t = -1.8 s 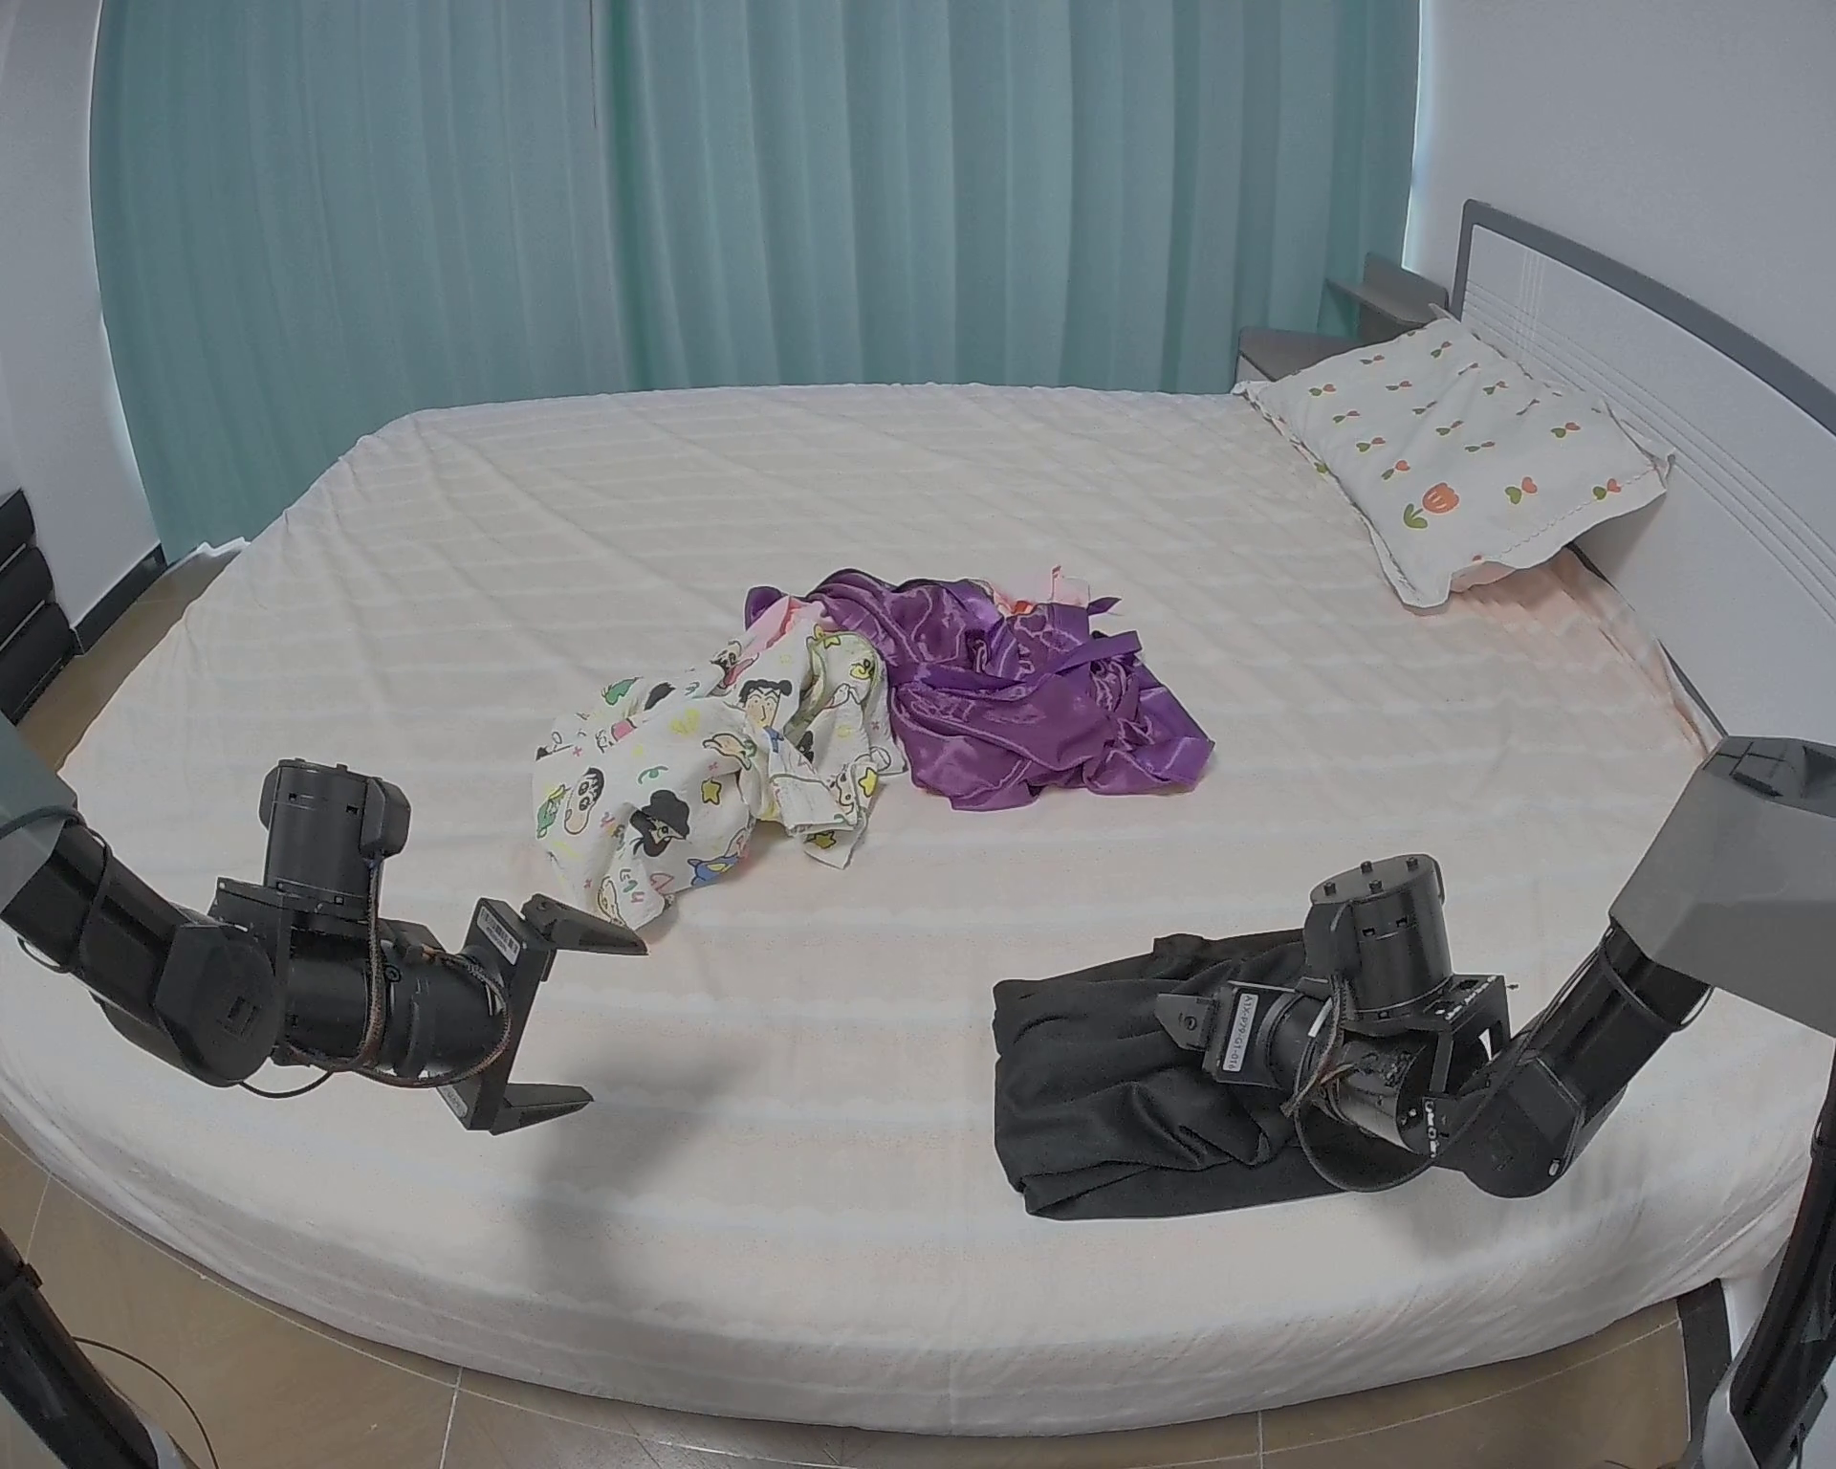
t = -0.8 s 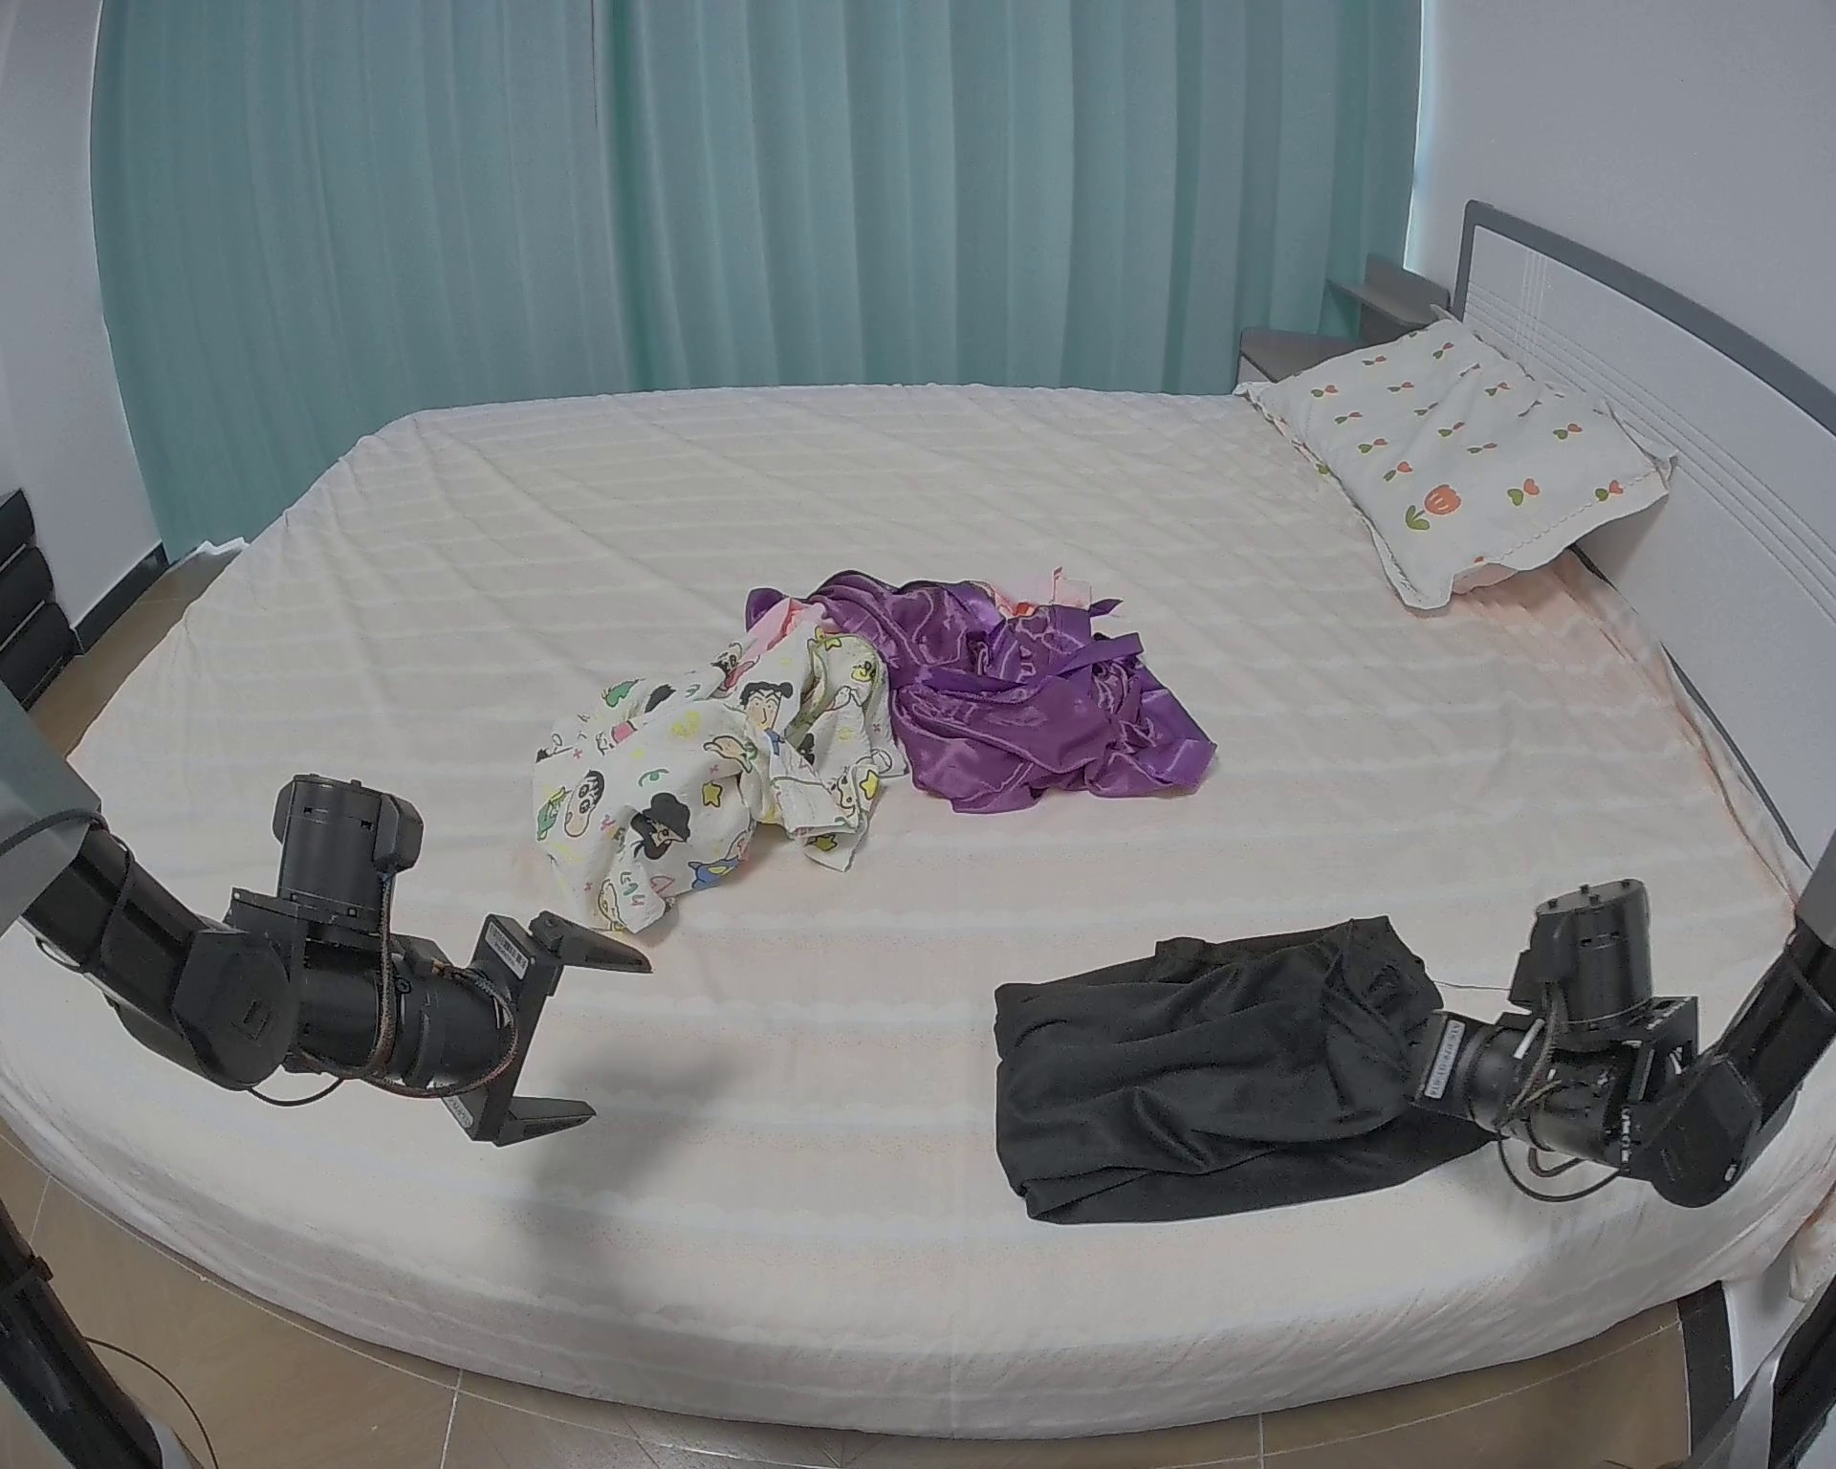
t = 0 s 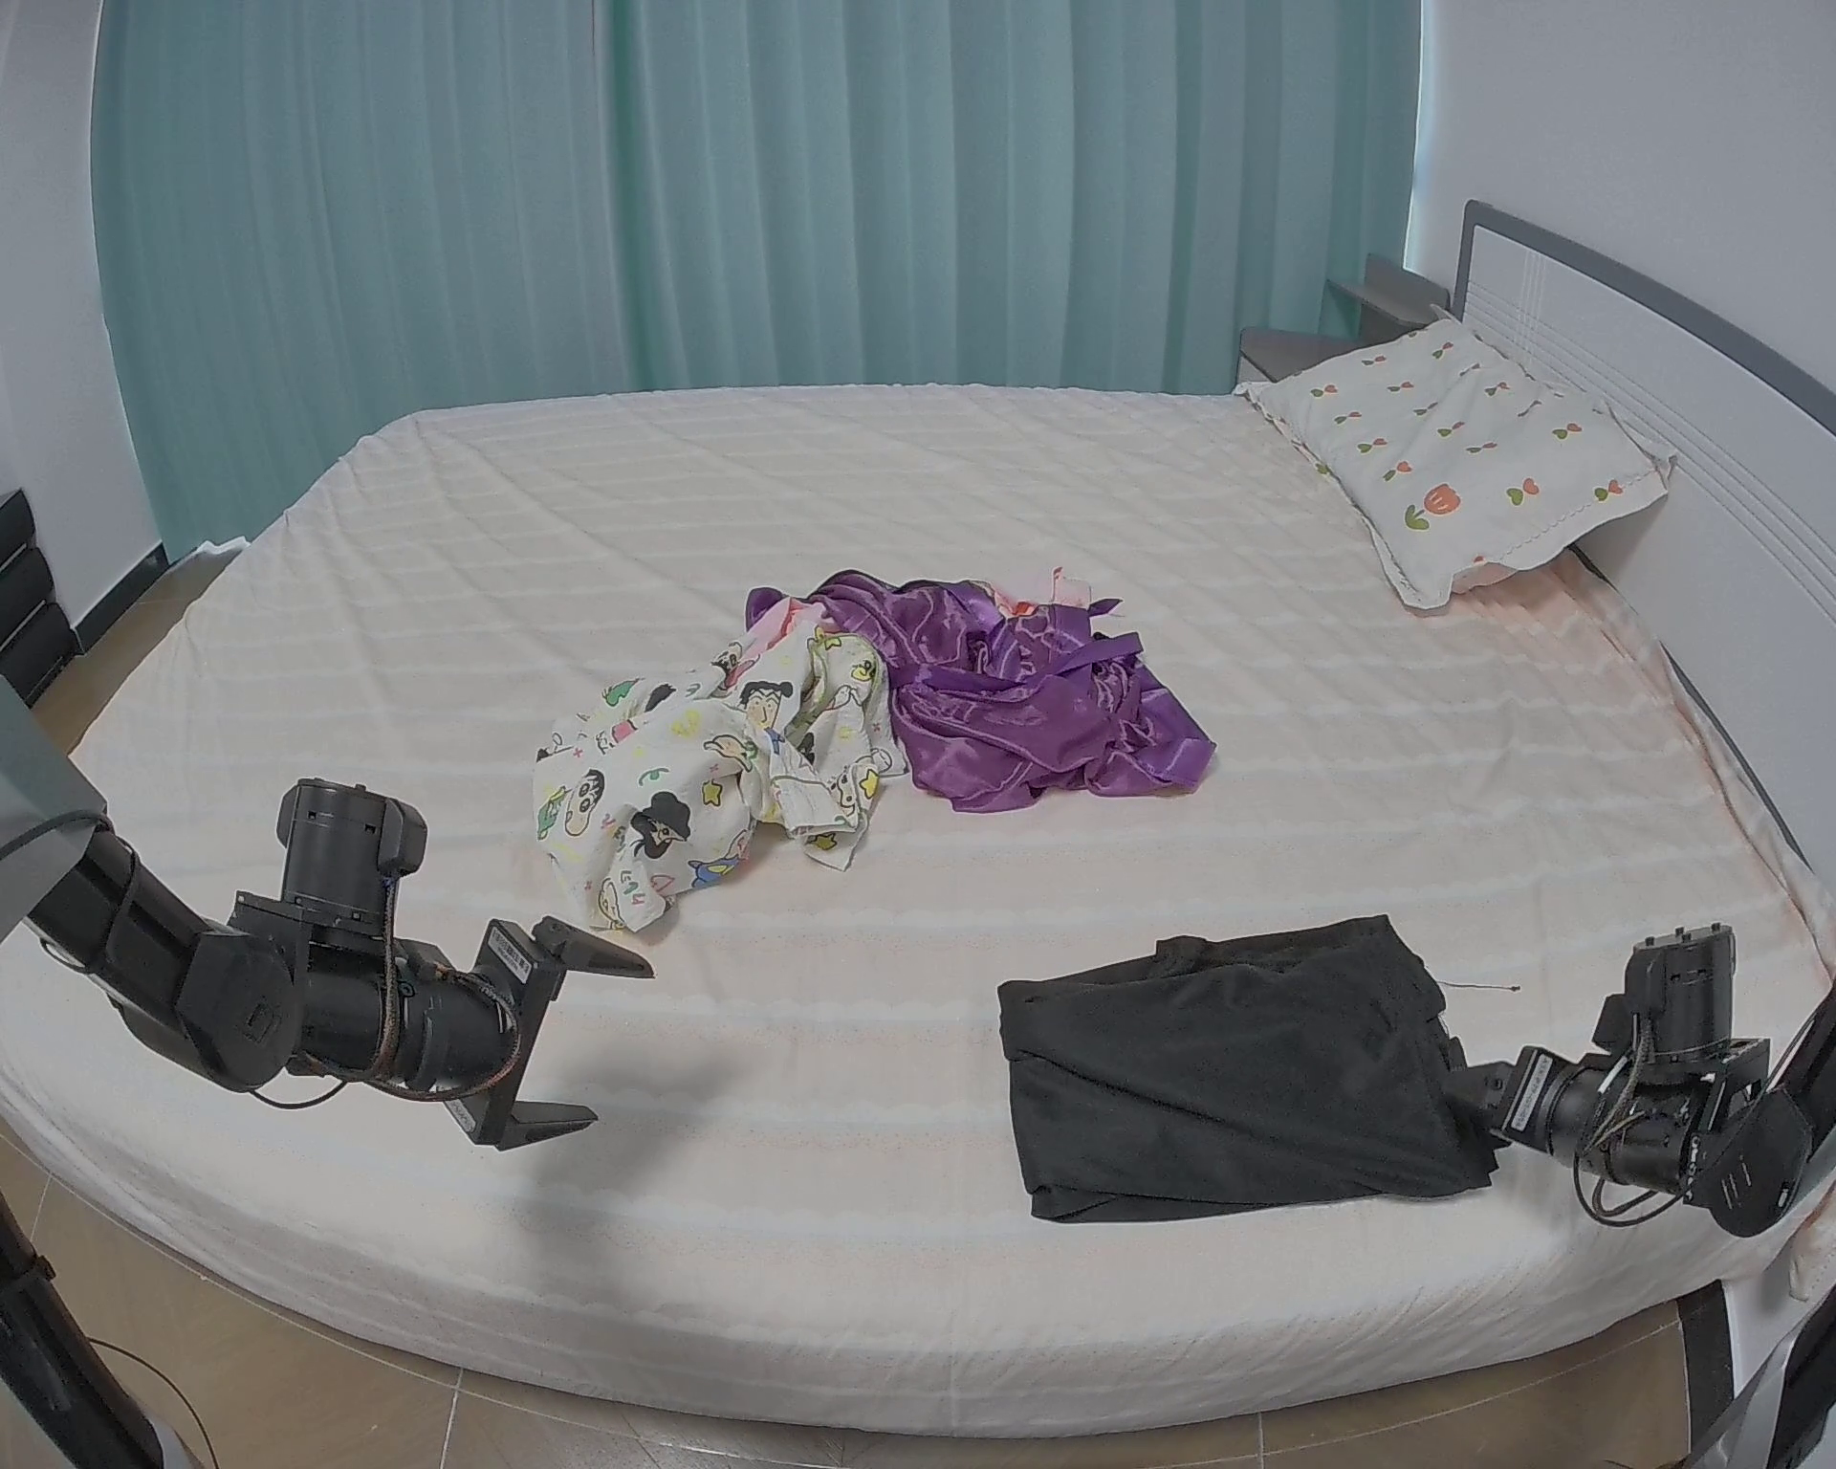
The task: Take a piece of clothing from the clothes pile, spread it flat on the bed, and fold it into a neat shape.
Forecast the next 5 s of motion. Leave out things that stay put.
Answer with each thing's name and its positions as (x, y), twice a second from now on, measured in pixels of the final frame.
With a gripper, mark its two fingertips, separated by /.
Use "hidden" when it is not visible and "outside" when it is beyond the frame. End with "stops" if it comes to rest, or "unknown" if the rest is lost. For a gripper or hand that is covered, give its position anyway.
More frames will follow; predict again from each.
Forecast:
robot's left gripper: (595, 1112)/(650, 972) (604, 1122)/(661, 984) (619, 1144)/(679, 1008) (621, 1147)/(682, 1012) stops
robot's right gripper: (1461, 1071)/(1538, 1107) (1424, 922)/(1505, 987) (1351, 902)/(1425, 963) (1340, 910)/(1402, 967) (1402, 931)/(1406, 936) (1427, 904)/(1430, 909) (1427, 892)/(1429, 898) (1402, 846)/(1446, 926) (1411, 880)/(1466, 961) (1419, 1031)/(1491, 1078) (1471, 1107)/(1475, 1109)

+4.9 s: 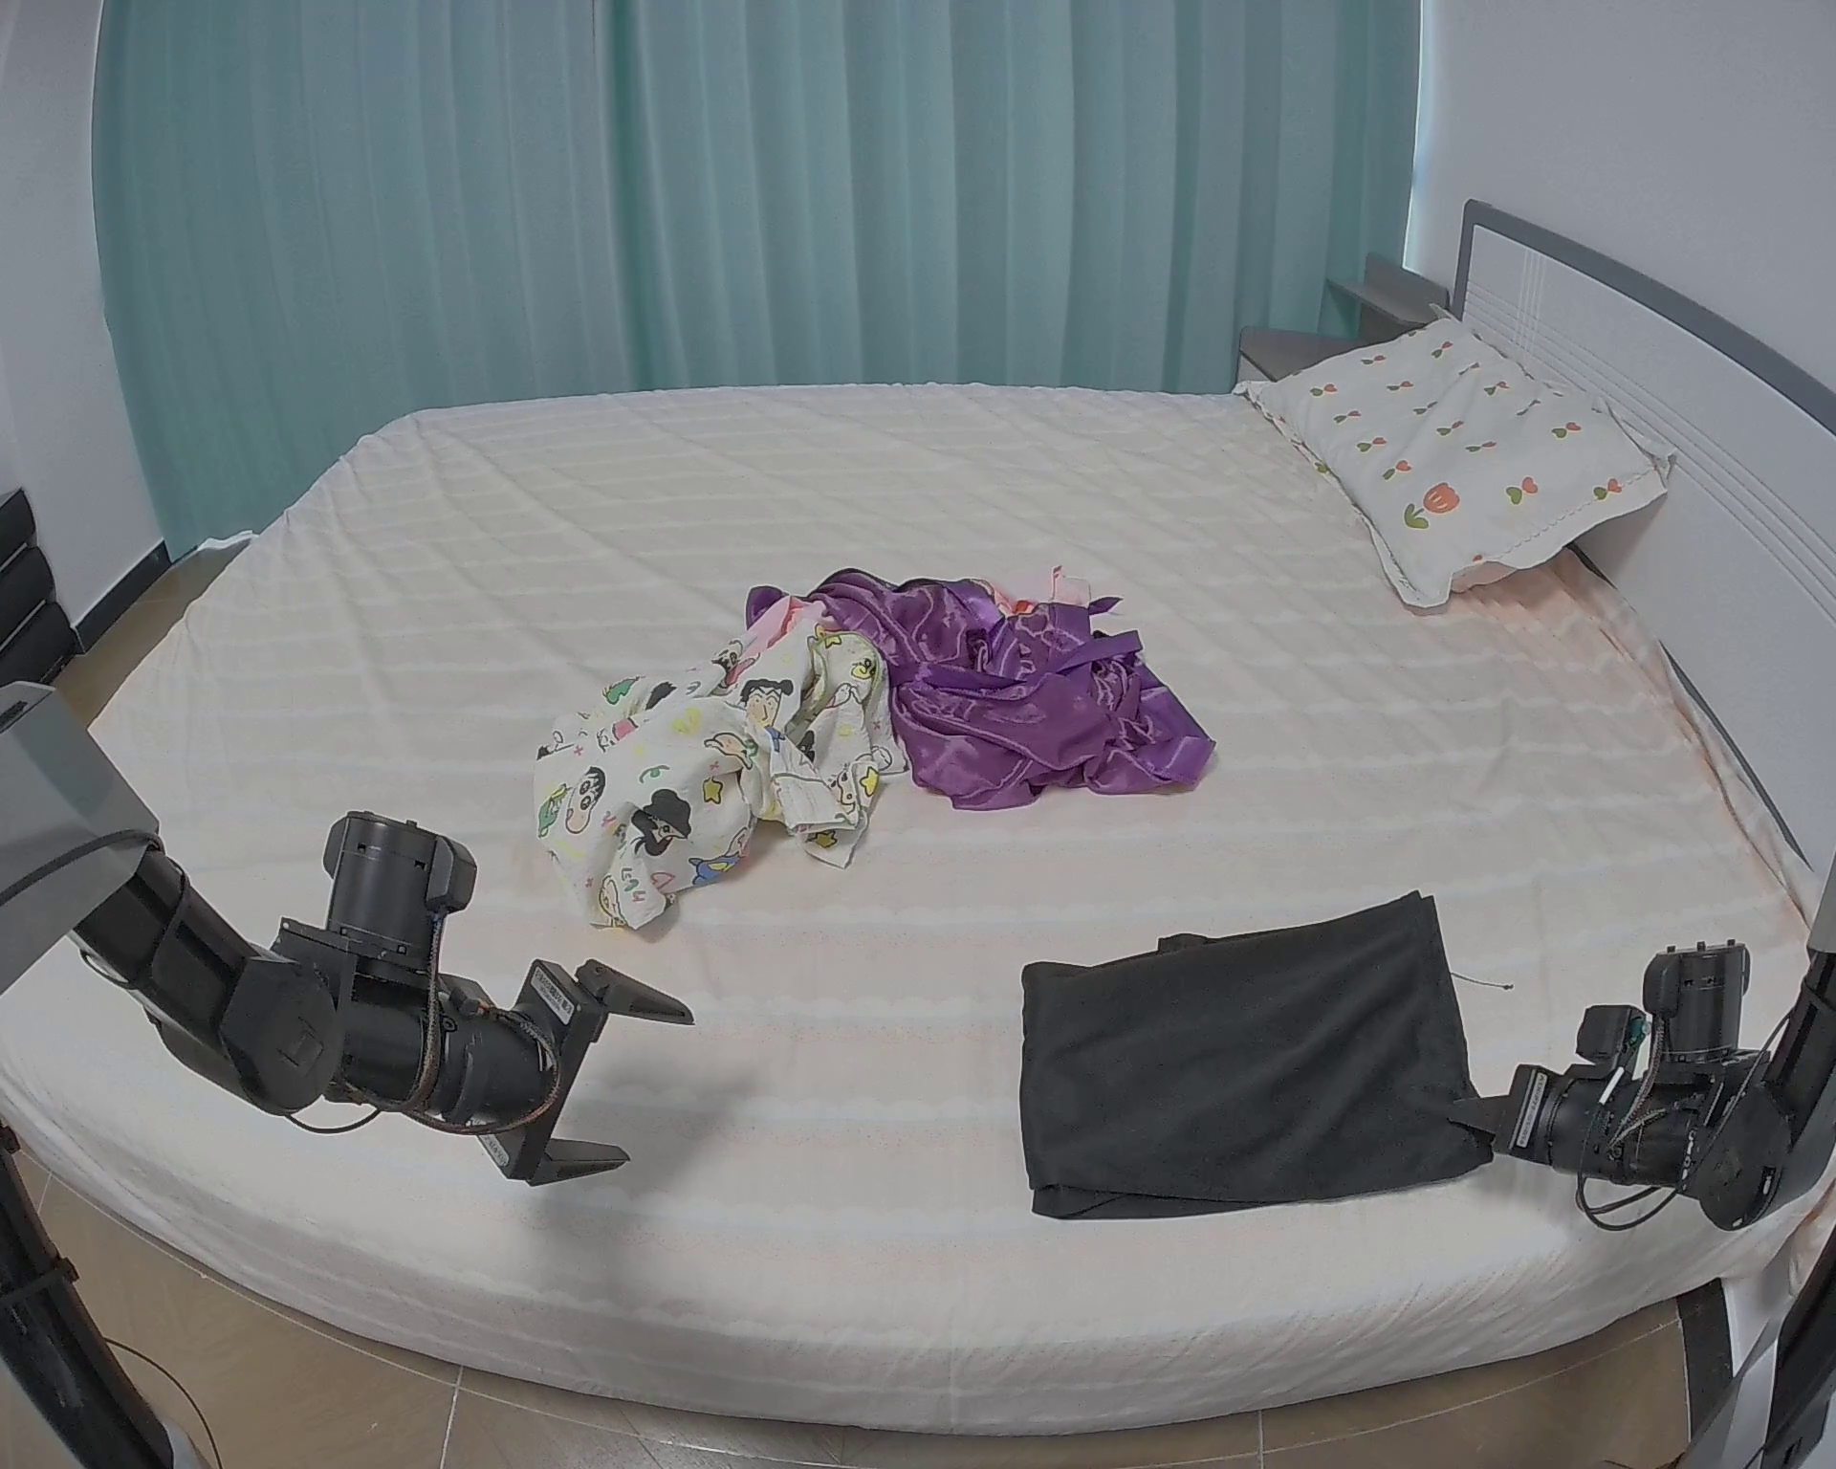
black shorts: (1259, 1064) (1262, 1067) (1265, 1070) (1267, 1069) (1269, 1068) (1271, 1067) (1271, 1064) (1211, 1070) (1082, 1082) (1070, 1102) (1070, 1102)
robot's left gripper: (627, 1152)/(690, 1018) (627, 1152)/(690, 1018) (627, 1152)/(690, 1018) (627, 1152)/(690, 1019) (627, 1153)/(690, 1019) (627, 1153)/(690, 1019) (630, 1145)/(693, 1011) (686, 1144)/(757, 1011) (763, 1148)/(874, 1050) (782, 1093)/(903, 1022) (832, 1083)/(947, 1024)
robot's right gripper: (1460, 1098)/(1472, 1102) (1496, 1124)/(1500, 1125) (1466, 1058)/(1533, 1096) (1432, 870)/(1474, 949) (1417, 902)/(1420, 907) (1421, 873)/(1440, 916) (1471, 806)/(1496, 896) (1473, 805)/(1497, 896) (1473, 811)/(1498, 902) (1469, 822)/(1494, 913) (1465, 830)/(1490, 921)

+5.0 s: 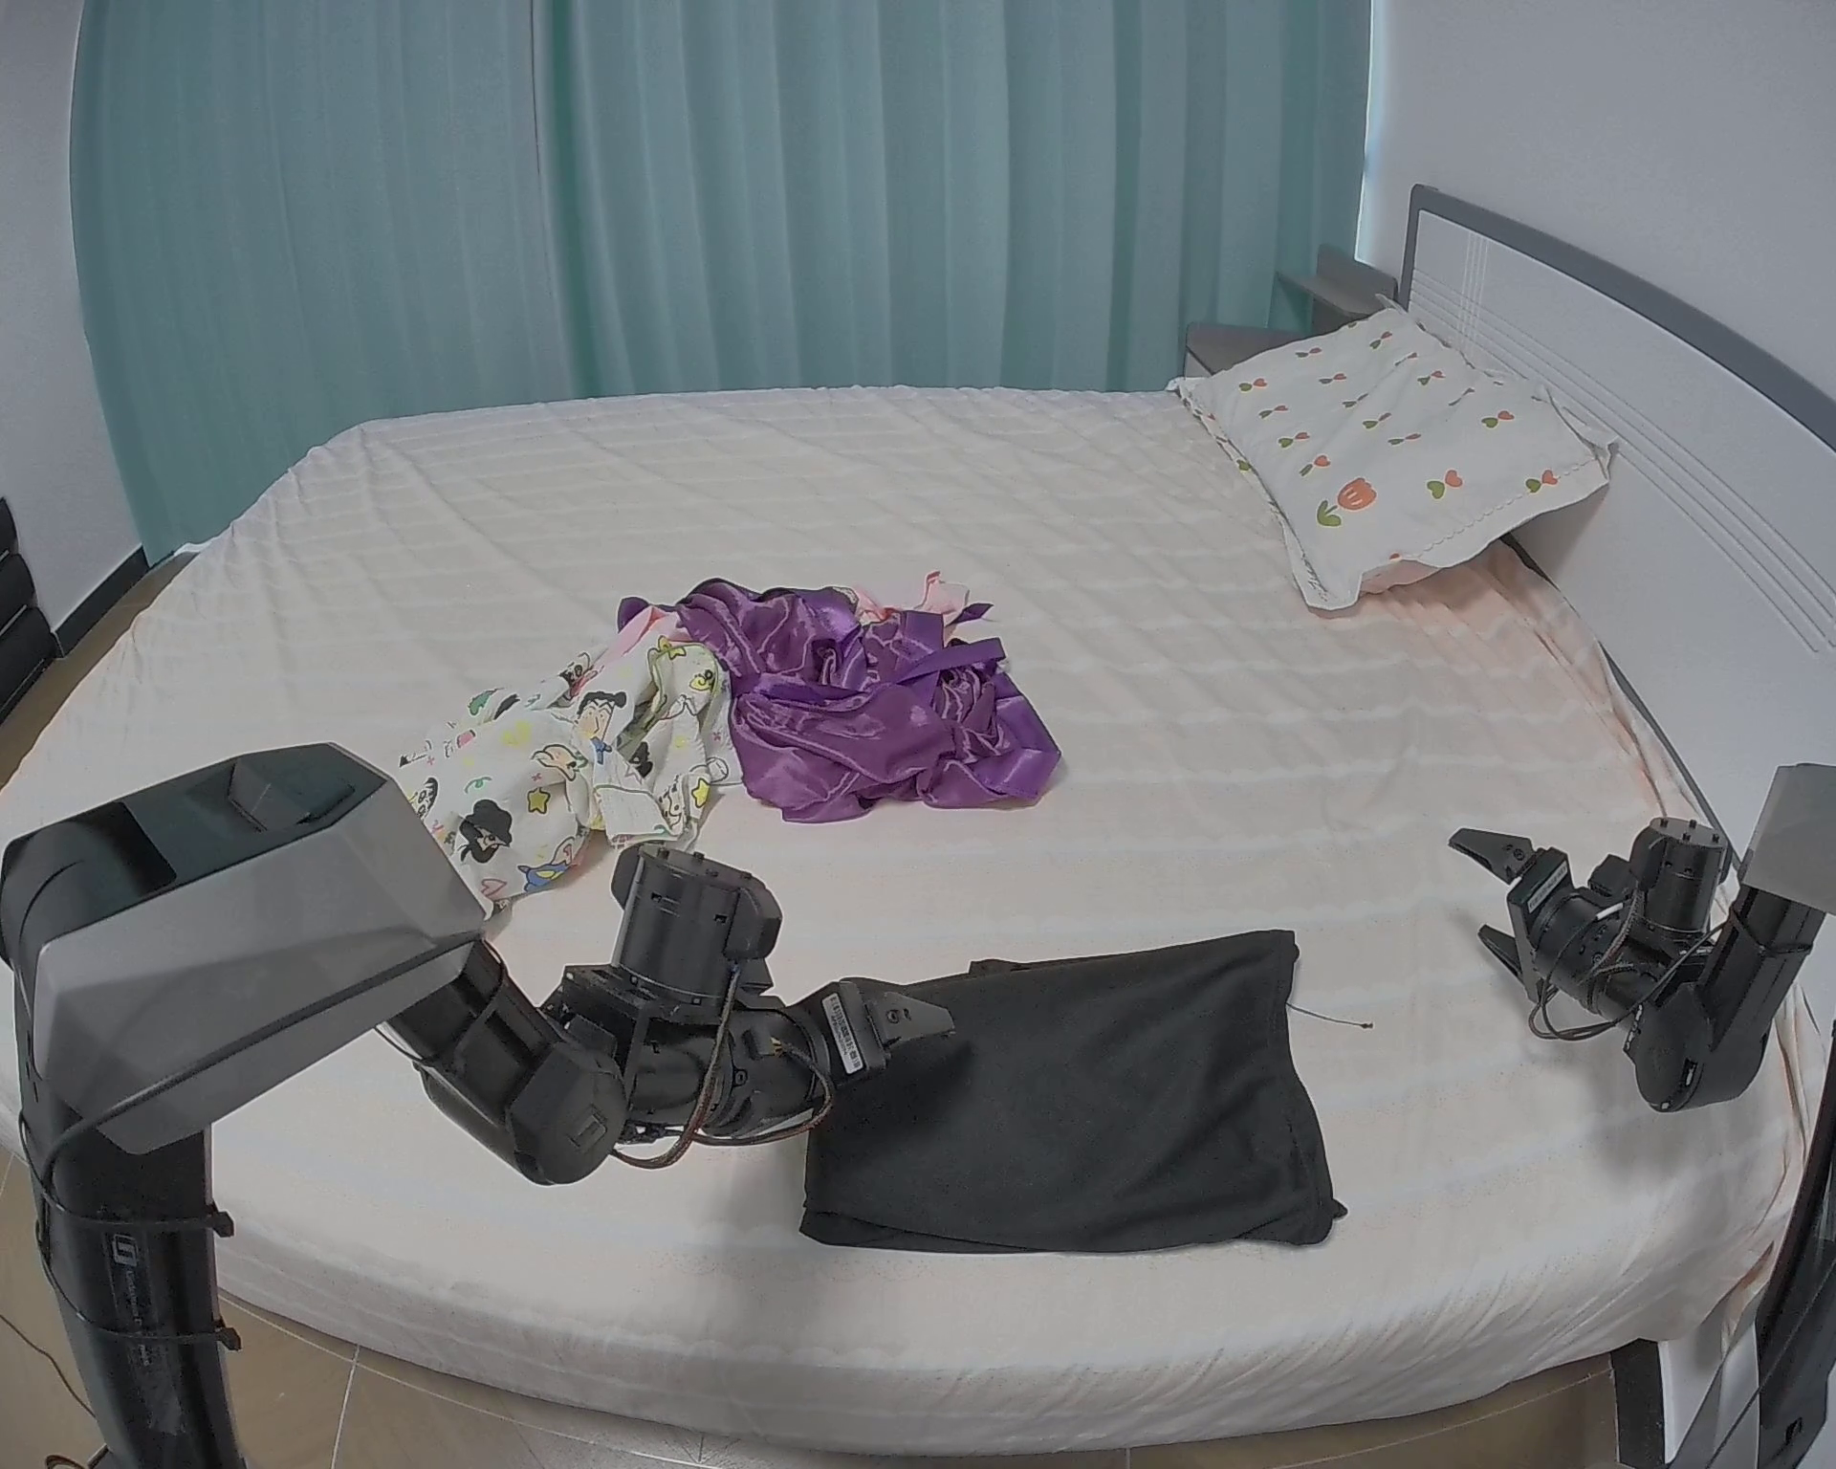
black shorts: (1070, 1102) (1063, 1101) (1056, 1099) (1015, 1102) (953, 1108) (900, 1116) (881, 1132) (869, 1143) stops
robot's left gripper: (832, 1083)/(947, 1024) (887, 1078)/(900, 1071) (866, 1076)/(877, 1070) (813, 1058)/(822, 1052) (734, 1050)/(743, 1043) (656, 1067)/(664, 1059) (606, 1084)/(613, 1076) (566, 1134)/(635, 1045) (573, 1098)/(639, 1003) (633, 1056)/(661, 1014) (632, 985)/(635, 978)
robot's right gripper: (1465, 830)/(1490, 921) (1464, 833)/(1489, 924) (1461, 837)/(1487, 927) (1460, 838)/(1485, 929) (1459, 839)/(1485, 930) (1455, 841)/(1481, 932) (1448, 845)/(1475, 936) (1439, 850)/(1467, 940) (1391, 876)/(1424, 965) (1352, 886)/(1390, 972) (1197, 999)/(1261, 1060)

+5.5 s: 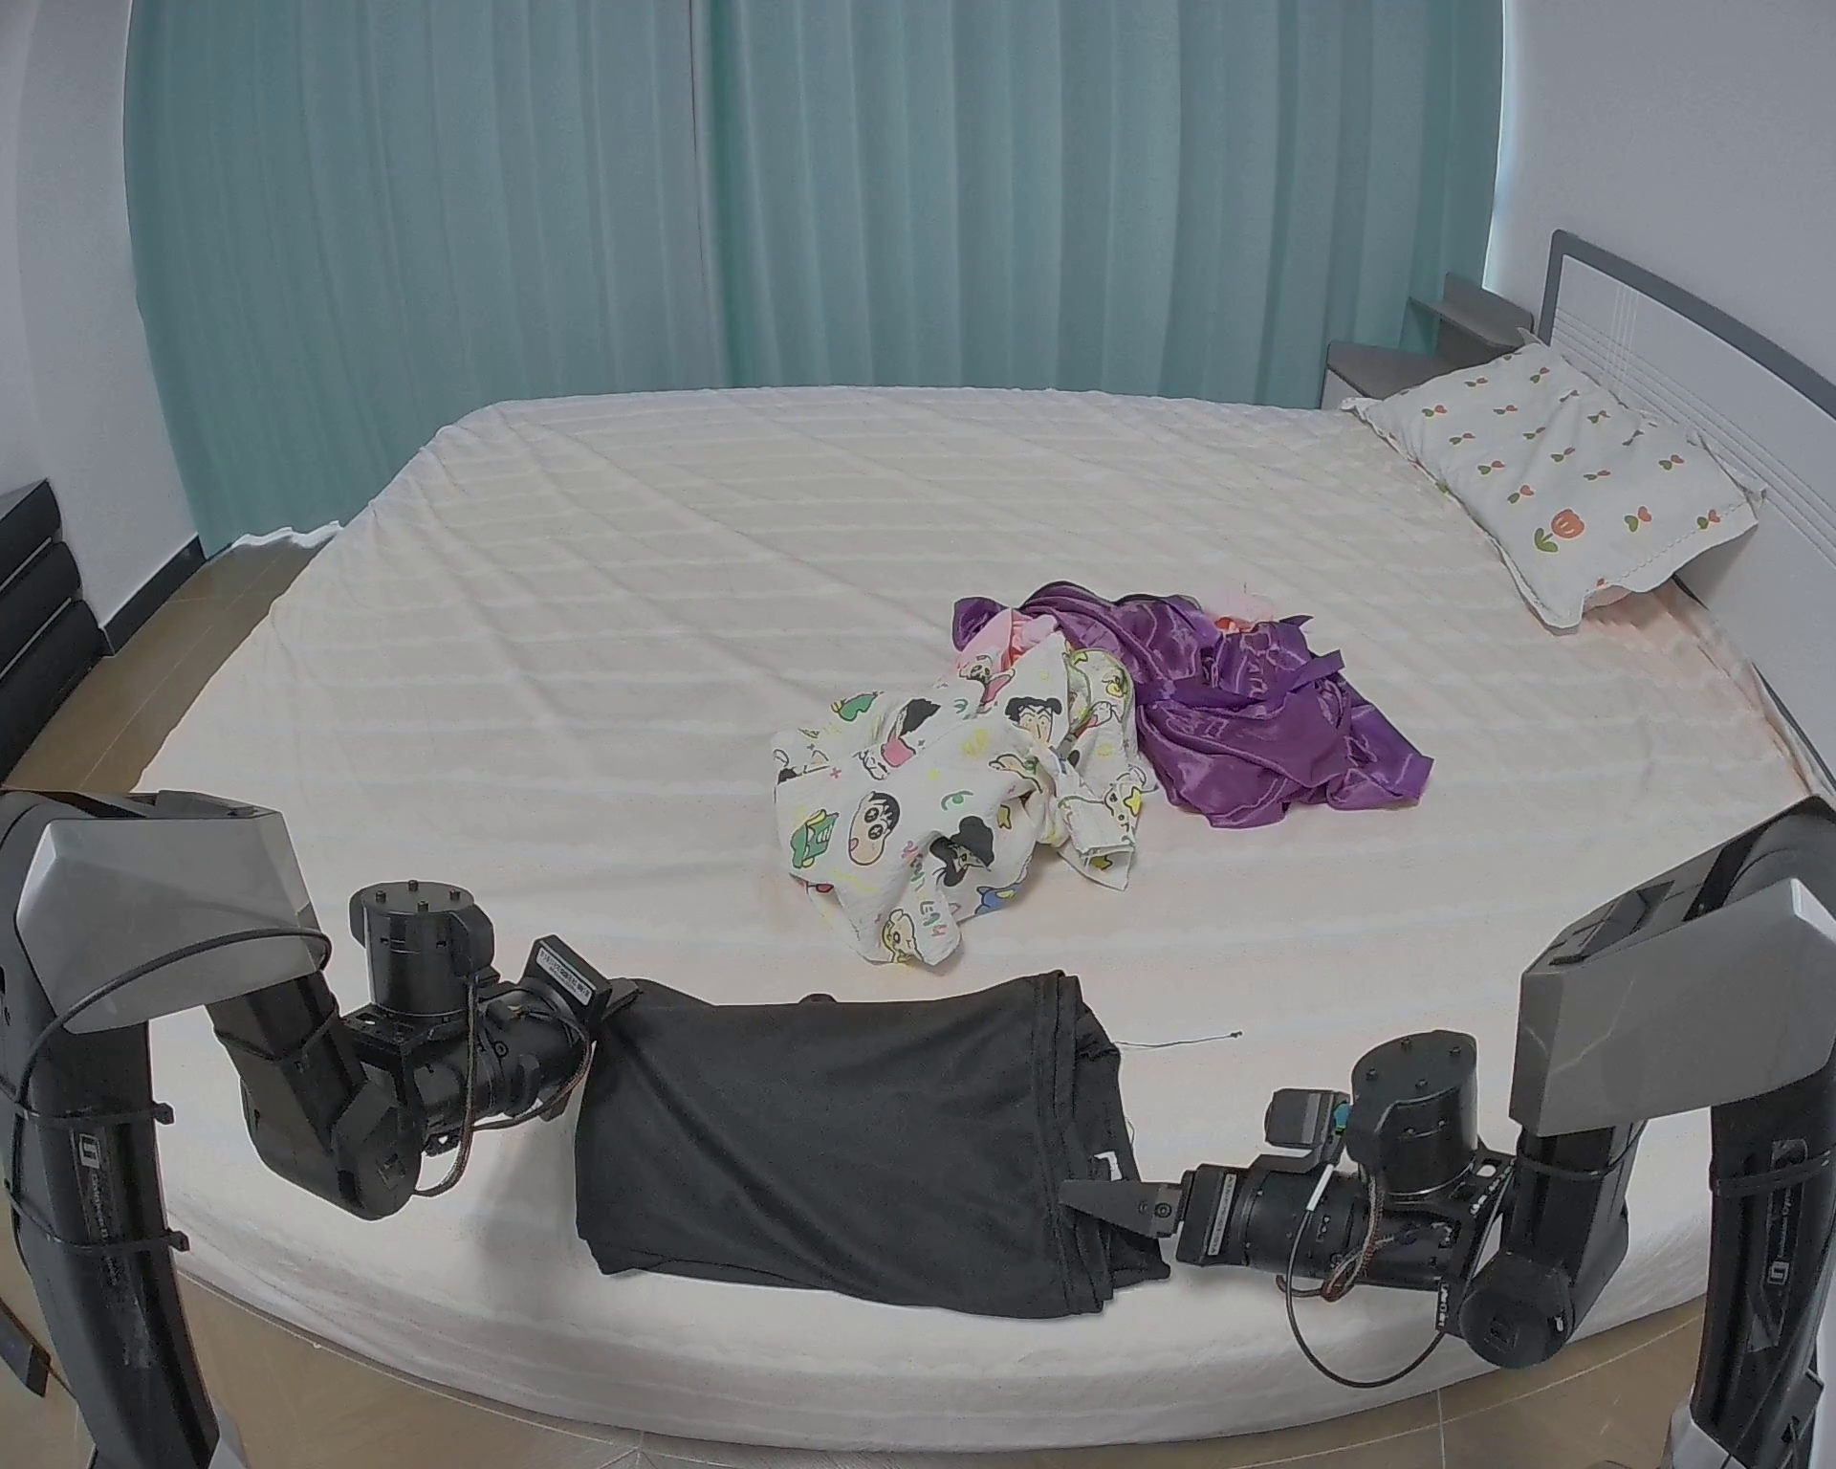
black shorts: (869, 1148) (869, 1148) (871, 1133) (873, 1119) (882, 1106) (919, 1098) (942, 1100) (961, 1105) stops
robot's left gripper: (633, 996)/(636, 988) (633, 998)/(637, 990) (628, 1033)/(658, 966) (598, 1107)/(646, 999) (537, 1081)/(578, 967) (528, 1072)/(567, 956) (601, 1170)/(665, 1085) (689, 1190)/(759, 1131) (727, 1193)/(733, 1188) stops
robot's right gripper: (1071, 1175)/(1162, 1184) (1101, 1239)/(1112, 1238) (1091, 1245)/(1152, 1238) (1125, 1132)/(1206, 1165) (1152, 1087)/(1226, 1129) (1163, 1053)/(1233, 1102) (1173, 1012)/(1238, 1067) (1162, 943)/(1224, 1001) (1105, 916)/(1172, 962) (1144, 927)/(1148, 930) (1150, 909)/(1165, 920)

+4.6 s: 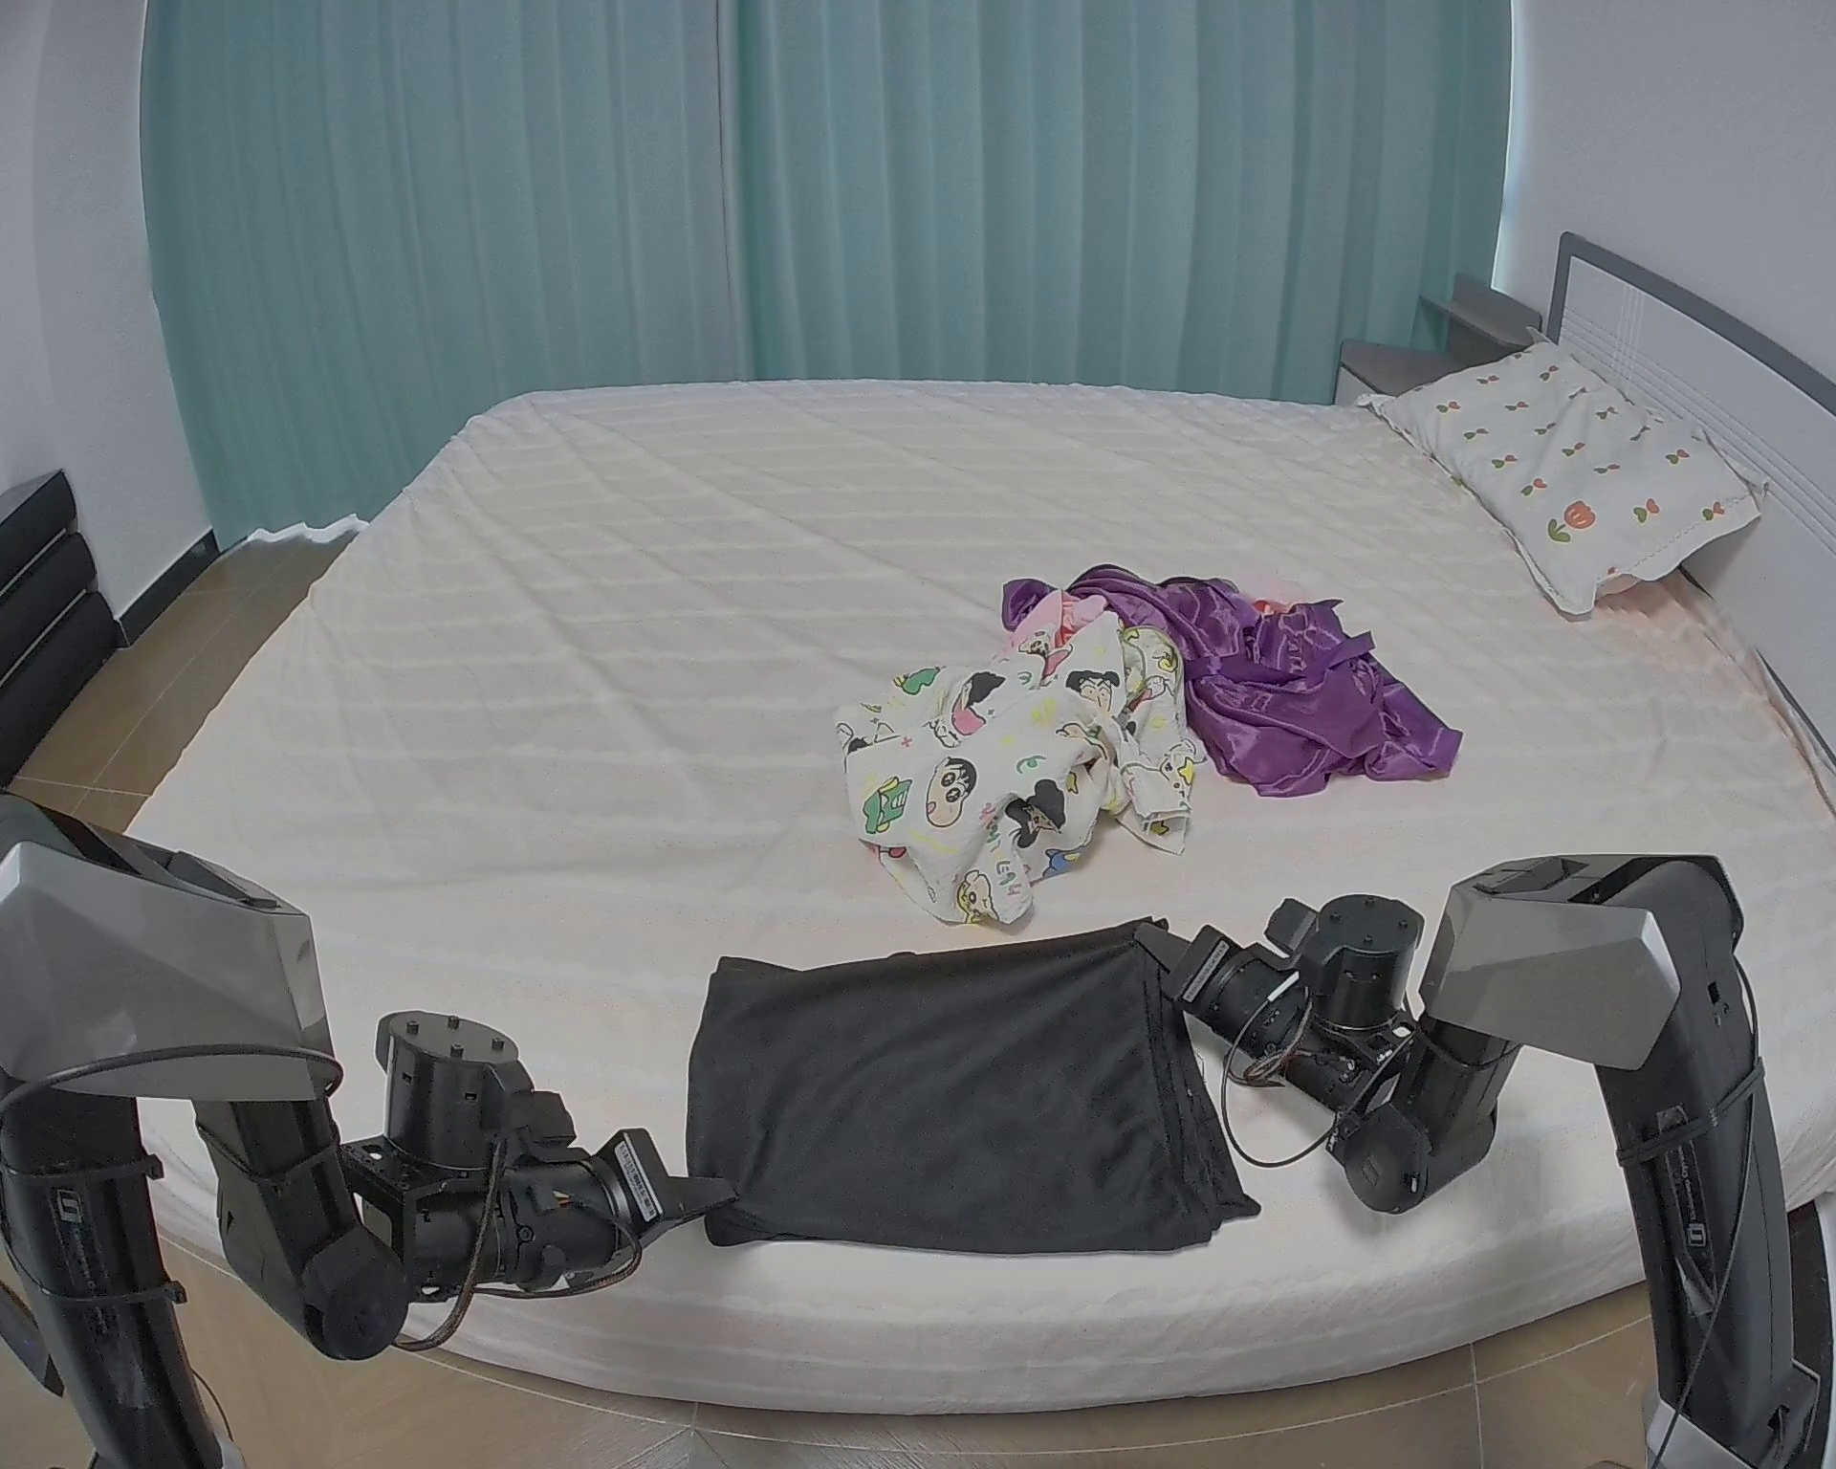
robot's left gripper: (726, 1196)/(732, 1191) (719, 1201)/(739, 1185) (649, 1188)/(715, 1095) (472, 1004)/(517, 905) (275, 919)/(320, 841) (140, 1028)/(187, 1016) (118, 1163)/(219, 1243) (113, 1219)/(234, 1285) (93, 1200)/(242, 1296) (98, 1228)/(228, 1301) (82, 1223)/(209, 1287)
robot's right gripper: (1152, 918)/(1156, 920) (1137, 902)/(1178, 931) (1221, 843)/(1277, 910) (1352, 773)/(1406, 848) (1510, 784)/(1578, 829) (1668, 934)/(1735, 939) (1714, 1201)/(1792, 1161) (1761, 1198)/outside (1760, 1201)/outside (1756, 1206)/outside (1732, 1230)/(1827, 1170)

